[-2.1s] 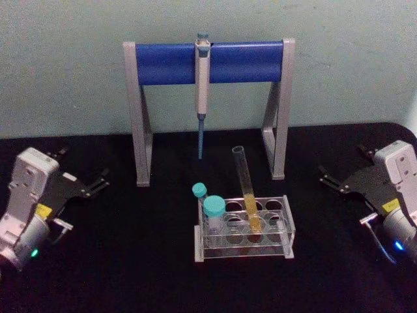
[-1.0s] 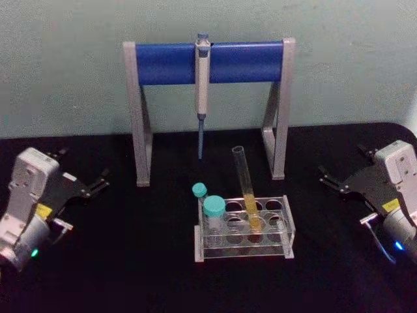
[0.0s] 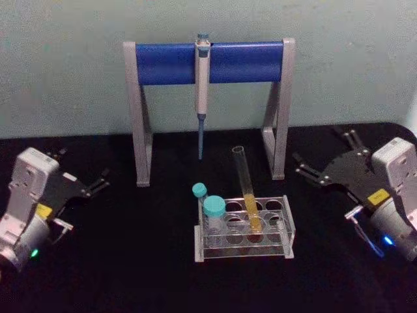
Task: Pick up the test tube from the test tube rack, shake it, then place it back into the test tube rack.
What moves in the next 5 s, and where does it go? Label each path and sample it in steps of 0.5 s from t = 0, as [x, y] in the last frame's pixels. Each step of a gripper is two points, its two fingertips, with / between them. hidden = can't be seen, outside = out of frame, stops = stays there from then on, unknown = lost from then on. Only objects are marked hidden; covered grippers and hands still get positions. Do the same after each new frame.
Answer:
robot's right gripper: [297, 154]/[335, 127] [261, 168]/[293, 135] [242, 174]/[271, 141] [232, 176]/[258, 146] [230, 175]/[255, 147] [229, 178]/[255, 150] [229, 177]/[254, 149] [230, 177]/[254, 150] [235, 170]/[248, 155] [239, 167]/[246, 160] [240, 167]/[246, 160]

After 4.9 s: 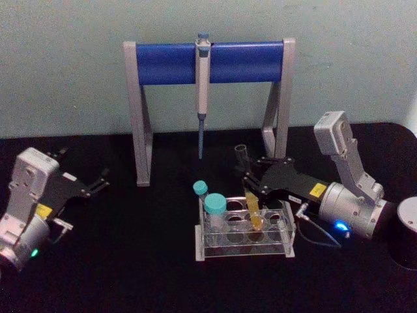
glass test tube with yellow liquid: [250, 188] [249, 180] [256, 162] [270, 144] [265, 152] [275, 174] [284, 154] [288, 141] [286, 154] [281, 164] [268, 157]
robot's right gripper: [240, 167]/[246, 160] [239, 161]/[245, 154] [250, 137]/[256, 130] [270, 121]/[277, 115] [257, 127]/[264, 121] [265, 152]/[270, 144] [299, 134]/[306, 126] [276, 109]/[283, 103] [261, 126]/[266, 119] [290, 139]/[296, 131] [283, 118]/[291, 111]

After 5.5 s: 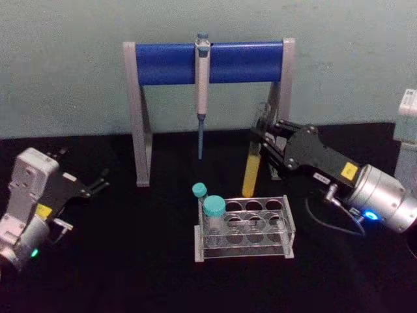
glass test tube with yellow liquid: [255, 151] [258, 152] [260, 153] [262, 155] [262, 162] [260, 170] [257, 177] [255, 183] [253, 189] stops
robot's right gripper: [254, 127]/[261, 119] [270, 144]/[276, 136] [274, 121]/[281, 114] [260, 132]/[266, 124] [261, 139]/[267, 132] [259, 147]/[264, 140] [254, 154]/[260, 148] [250, 161]/[256, 154] [248, 166]/[253, 160] stops

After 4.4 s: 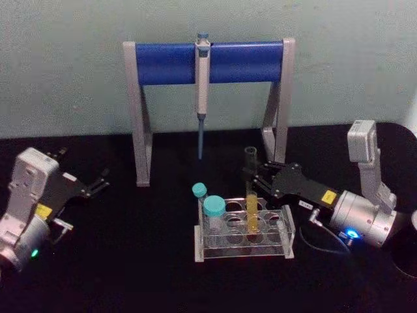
robot's right gripper: [247, 168]/[252, 162] [246, 169]/[251, 162] [242, 172]/[254, 158] [238, 178]/[259, 153] [238, 176]/[260, 149] [279, 125]/[311, 105] [302, 152]/[338, 141] [303, 170]/[338, 161] stops

